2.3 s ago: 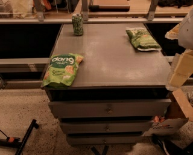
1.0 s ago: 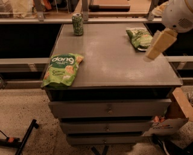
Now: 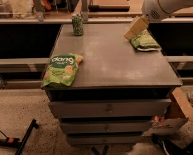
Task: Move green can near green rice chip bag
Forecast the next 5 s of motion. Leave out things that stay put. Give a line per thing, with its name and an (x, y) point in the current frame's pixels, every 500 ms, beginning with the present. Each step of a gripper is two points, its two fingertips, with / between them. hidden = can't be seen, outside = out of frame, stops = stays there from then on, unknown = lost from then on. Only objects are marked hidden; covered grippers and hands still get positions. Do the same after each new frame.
robot gripper with beige fingers: (125, 38)/(136, 0) (122, 37)/(134, 0) (116, 36)/(130, 2) (108, 31)/(128, 5) (101, 29)/(123, 7) (96, 29)/(117, 9) (91, 30)/(111, 11) (84, 28)/(104, 10) (79, 29)/(98, 11) (73, 30)/(92, 13) (70, 31)/(88, 14)

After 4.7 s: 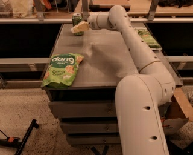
green soda can: (78, 25) (78, 25) (78, 25) (78, 25) (77, 25) (77, 25) (76, 25) (76, 24) (78, 22) (77, 23) (72, 28)
robot gripper with beige fingers: (71, 31)/(90, 13) (70, 32)/(88, 14) (69, 33)/(87, 15) (69, 33)/(85, 16) (71, 30)/(81, 19) (72, 28)/(77, 21) (73, 28)/(76, 22) (74, 27)/(77, 21) (75, 26)/(78, 19) (75, 26)/(78, 20) (71, 32)/(74, 25)

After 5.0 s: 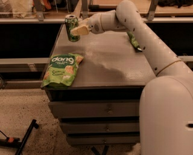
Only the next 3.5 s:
green soda can: (72, 28) (68, 36) (68, 41) (70, 41) (71, 42) stops
robot gripper with beige fingers: (71, 32)/(74, 25) (67, 40)/(70, 32) (67, 46)/(69, 37) (68, 46)/(71, 37) (70, 48)/(81, 31) (71, 50)/(85, 30) (71, 51)/(84, 30) (73, 47)/(88, 23)

